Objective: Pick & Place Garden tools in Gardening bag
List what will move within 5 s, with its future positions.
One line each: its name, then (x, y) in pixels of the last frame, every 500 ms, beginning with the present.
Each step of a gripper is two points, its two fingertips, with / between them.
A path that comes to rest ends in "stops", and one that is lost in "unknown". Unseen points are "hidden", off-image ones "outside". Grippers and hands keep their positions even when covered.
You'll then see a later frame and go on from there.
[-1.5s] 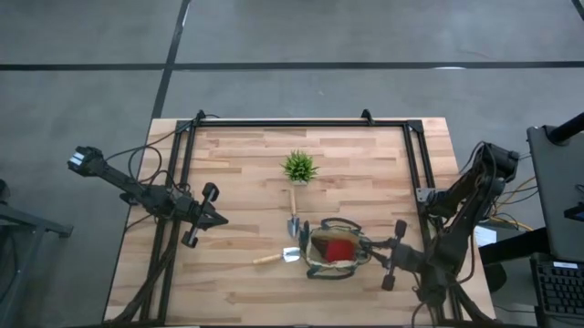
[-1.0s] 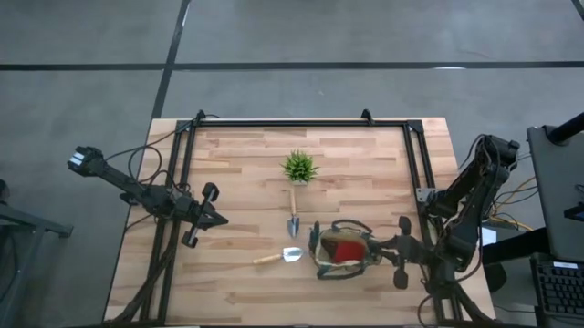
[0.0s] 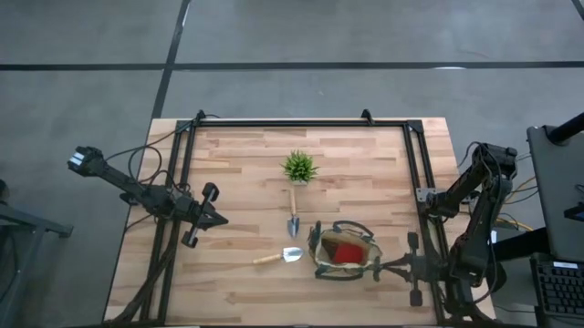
robot's left gripper: (229, 222)/(229, 223) (229, 222)/(229, 223) (229, 222)/(229, 223) (229, 222)/(229, 223) (229, 222)/(229, 223) (229, 222)/(229, 223) (229, 222)/(229, 223) (229, 222)/(229, 223) (229, 222)/(229, 223) (229, 206)/(229, 207) (239, 205)/(239, 208)
robot's right gripper: (381, 267)/(381, 266) (381, 258)/(381, 258) (389, 276)/(389, 275) (400, 279)/(400, 279) (403, 278)/(403, 278) (392, 265)/(392, 265) (382, 260)/(382, 260) (378, 258)/(379, 251) (371, 232)/(373, 223) (368, 223)/(370, 218) (366, 217)/(368, 214)

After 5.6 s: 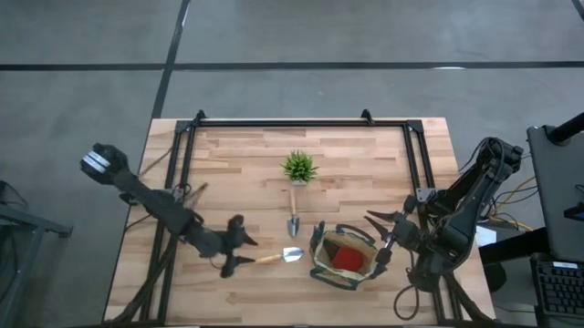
wide trowel with wooden handle: (278, 257) (278, 257) (280, 256) (284, 242) (288, 224) (294, 222) (301, 226) stops
robot's left gripper: (257, 245)/(255, 261) (267, 249)/(268, 264) (269, 255)/(269, 262) (274, 245)/(274, 250) (274, 213)/(275, 218) (282, 219)/(284, 224) (289, 223)/(291, 228) stops
robot's right gripper: (365, 215)/(366, 212) (364, 215)/(366, 212) (364, 215)/(366, 213) (363, 216)/(364, 213) (358, 209)/(360, 206) (335, 229)/(337, 221) (330, 229)/(334, 218) (329, 231)/(333, 221) (320, 231)/(323, 222) (318, 228)/(320, 222) (318, 229)/(318, 228)

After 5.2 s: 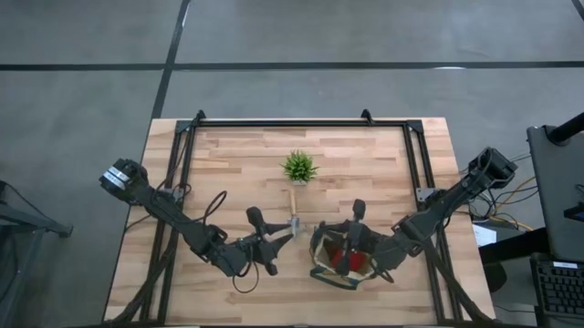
wide trowel with wooden handle: (304, 227) (301, 220) (299, 215) (299, 215) (299, 215) (299, 215) (297, 214) (299, 210) (308, 214) (314, 218) (313, 220)
narrow trowel with wooden handle: (294, 214) (301, 227) (308, 238) stops
robot's left gripper: (291, 225)/(293, 234) (290, 222)/(293, 232) (292, 225)/(292, 236) (286, 213)/(287, 222) (288, 218)/(288, 233) (289, 209)/(290, 224) (288, 212)/(288, 216) (286, 212)/(287, 212) (293, 215)/(293, 215) (298, 230)/(298, 230) (298, 232)/(298, 232)
robot's right gripper: (318, 227)/(318, 227) (318, 236)/(318, 236) (318, 236)/(318, 236) (318, 236)/(318, 236) (319, 236)/(319, 236) (319, 236)/(319, 236) (319, 236)/(319, 236) (319, 236)/(319, 236) (322, 250)/(322, 250) (317, 242)/(317, 242) (304, 244)/(304, 243)

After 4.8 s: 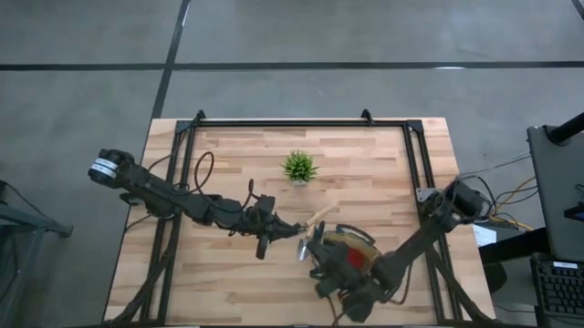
wide trowel with wooden handle: (313, 220) (314, 221) (312, 225) (313, 222) (312, 224) (312, 224) (310, 224) (309, 224) (304, 233) (302, 232) (300, 240)
robot's left gripper: (298, 231)/(298, 231) (298, 234)/(297, 234) (296, 238)/(296, 238) (297, 236)/(297, 236) (297, 240)/(297, 240) (296, 242)/(296, 242) (296, 241)/(296, 241) (295, 243)/(295, 243) (291, 248)/(291, 249) (292, 250)/(292, 250) (291, 254)/(291, 254)
robot's right gripper: (307, 243)/(307, 242) (305, 243)/(305, 241) (303, 238)/(303, 236) (302, 235)/(301, 234) (298, 232)/(297, 231) (299, 231)/(298, 231) (300, 230)/(299, 229) (302, 230)/(301, 230) (307, 228)/(306, 228) (304, 224)/(303, 224) (304, 220)/(301, 219)

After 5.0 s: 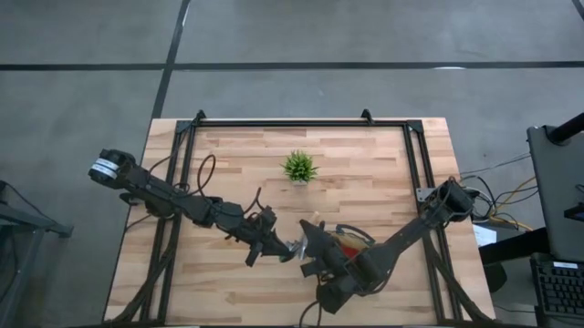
wide trowel with wooden handle: (300, 240) (300, 240) (300, 241) (301, 238) (300, 239) (307, 245) (313, 252) (314, 252) (313, 250) (314, 245) (314, 239)
robot's left gripper: (291, 254)/(291, 254) (291, 254)/(291, 255) (287, 254)/(284, 259) (288, 242)/(281, 256) (284, 230)/(276, 243) (276, 252)/(267, 267) (290, 249)/(286, 264) (298, 251)/(295, 265) (303, 254)/(303, 255) (300, 248)/(300, 248) (299, 237)/(299, 238)
robot's right gripper: (304, 220)/(301, 219) (302, 221)/(301, 221) (306, 224)/(306, 223) (308, 225)/(308, 224) (308, 225)/(308, 224) (312, 230)/(312, 228) (321, 251)/(321, 248) (317, 245)/(317, 242) (316, 248)/(316, 244) (316, 254)/(316, 238) (310, 256)/(309, 239)

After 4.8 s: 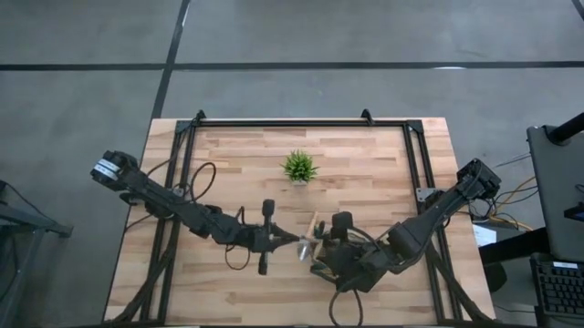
wide trowel with wooden handle: (315, 241) (313, 238) (311, 235) (310, 234) (309, 234) (310, 234) (310, 235) (313, 236) (321, 255) (324, 278) (320, 291)
robot's left gripper: (299, 240)/(299, 240) (299, 237)/(299, 237) (299, 231)/(299, 231) (299, 231)/(299, 231) (299, 231)/(299, 232) (299, 231)/(299, 233) (298, 232)/(298, 240) (296, 220)/(297, 238) (286, 226)/(287, 244) stops
robot's right gripper: (316, 255)/(316, 237) (300, 252)/(300, 236) (292, 241)/(293, 228) (289, 234)/(290, 228) (289, 231)/(289, 231) (289, 232)/(289, 232) (289, 232)/(289, 232) (291, 232)/(291, 232) (297, 239)/(297, 239) (304, 281)/(304, 281) (303, 277)/(303, 277)

